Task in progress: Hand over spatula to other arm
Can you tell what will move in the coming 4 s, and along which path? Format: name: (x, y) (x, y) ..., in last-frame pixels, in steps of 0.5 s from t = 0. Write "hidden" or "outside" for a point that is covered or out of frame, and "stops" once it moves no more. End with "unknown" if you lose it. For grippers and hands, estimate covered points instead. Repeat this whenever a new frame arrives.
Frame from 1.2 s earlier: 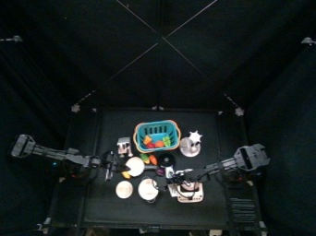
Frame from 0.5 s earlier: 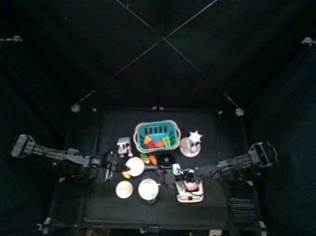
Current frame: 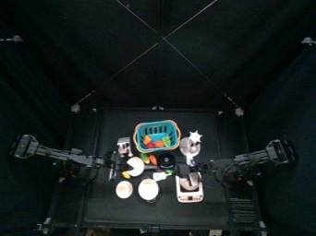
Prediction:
white toy spatula: (165, 174) (166, 168) (167, 167) (167, 167) (167, 167) (167, 166) (168, 164) (169, 162) (169, 160)
robot's left gripper: (129, 168) (143, 166) (156, 167) (166, 163) (167, 164) (168, 165) (168, 164) stops
robot's right gripper: (179, 173) (179, 168) (178, 167) (178, 168) (178, 168) (178, 168) (178, 168) (184, 166) (188, 166)

